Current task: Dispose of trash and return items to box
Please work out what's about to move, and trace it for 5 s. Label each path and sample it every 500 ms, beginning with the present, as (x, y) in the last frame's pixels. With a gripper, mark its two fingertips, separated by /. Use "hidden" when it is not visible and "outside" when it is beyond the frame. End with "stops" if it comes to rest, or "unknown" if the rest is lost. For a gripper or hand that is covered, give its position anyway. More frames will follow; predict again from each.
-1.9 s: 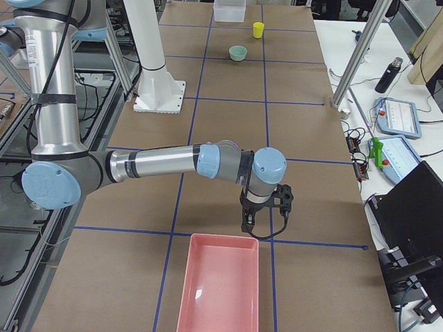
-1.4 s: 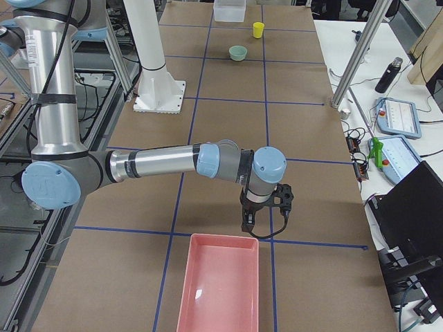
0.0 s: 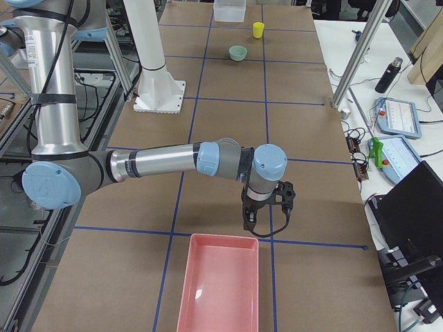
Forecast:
yellow cup: (258, 30) (258, 30) (258, 30) (258, 30) (258, 30) (258, 30) (258, 30) (258, 30) (258, 26) (259, 15) (259, 10)
robot's left gripper: outside outside outside outside/(259, 0) (261, 8)/(265, 13) (261, 16)/(264, 21) (258, 18)/(261, 23) (256, 23)/(257, 27) (255, 27)/(255, 27) (257, 15)/(257, 15) (258, 0)/(258, 0)
robot's right gripper: (249, 200)/(247, 225) (251, 198)/(249, 223) (251, 198)/(249, 223) (251, 197)/(250, 222) (252, 197)/(250, 222) (252, 196)/(250, 221) (252, 196)/(250, 221) (252, 197)/(250, 221) (252, 197)/(250, 222) (253, 191)/(252, 216) (254, 171)/(256, 192)

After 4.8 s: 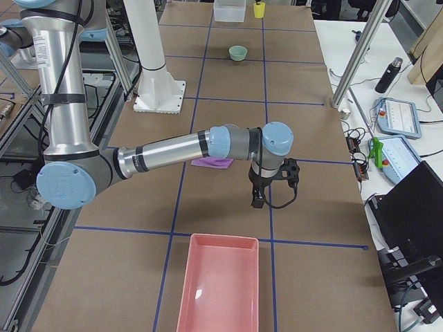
yellow cup: (259, 10) hidden hidden hidden hidden (228, 6) stops
robot's left gripper: (258, 8)/(258, 8) outside outside outside outside outside outside/(231, 2) outside outside outside outside
robot's right gripper: (253, 182)/(254, 205) (254, 157)/(255, 177) (248, 146)/(246, 164) (243, 148)/(242, 166) (242, 149)/(240, 167) (241, 150)/(240, 167) (240, 150)/(239, 166) (238, 150)/(238, 166) (234, 144)/(232, 159) (227, 140)/(223, 154) (223, 145)/(219, 156)

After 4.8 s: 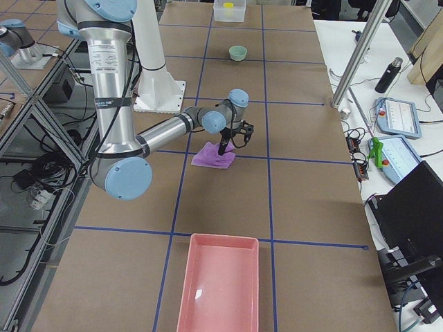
mint green bowl: (238, 53) (238, 53) (238, 53) (238, 53) (238, 53) (239, 53) (240, 53) (241, 54) (240, 55) (244, 47) (250, 36)
purple cloth: (214, 156) (223, 156) (231, 157) (239, 162) (243, 179) (243, 200) (234, 231) (227, 259) (222, 272) (217, 284) (215, 296)
robot's left gripper: outside outside/(265, 3) (260, 18)/(263, 22) (250, 29)/(252, 33) (240, 37)/(241, 43) (238, 41)/(239, 46) (239, 45)/(240, 48) (240, 48)/(240, 48) (239, 48)/(239, 48) (238, 43)/(238, 43) (247, 31)/(247, 31)
robot's right gripper: (225, 143)/(220, 156) (222, 148)/(220, 154) (232, 147)/(231, 148) (245, 151)/(245, 152) (250, 163)/(250, 164) (250, 190)/(250, 192) (244, 224)/(244, 226) (234, 250)/(234, 251) (228, 264)/(229, 266) (218, 271)/(218, 273) (218, 290)/(218, 293)

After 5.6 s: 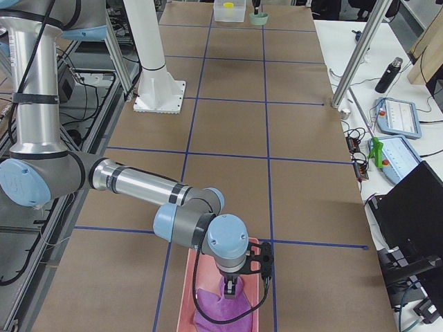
mint green bowl: (259, 19) hidden hidden hidden hidden hidden hidden (229, 5) (229, 9) stops
robot's left gripper: (256, 15)/(256, 15) outside outside outside outside outside outside outside outside outside outside
robot's right gripper: (233, 262)/(232, 289) (248, 217)/(246, 245) (250, 178)/(247, 202) (248, 158)/(244, 180) (246, 154)/(243, 175) (246, 154)/(243, 175) (246, 153)/(243, 174) (243, 159)/(239, 180) (238, 169)/(233, 191) (234, 193)/(228, 216) (234, 204)/(227, 228)

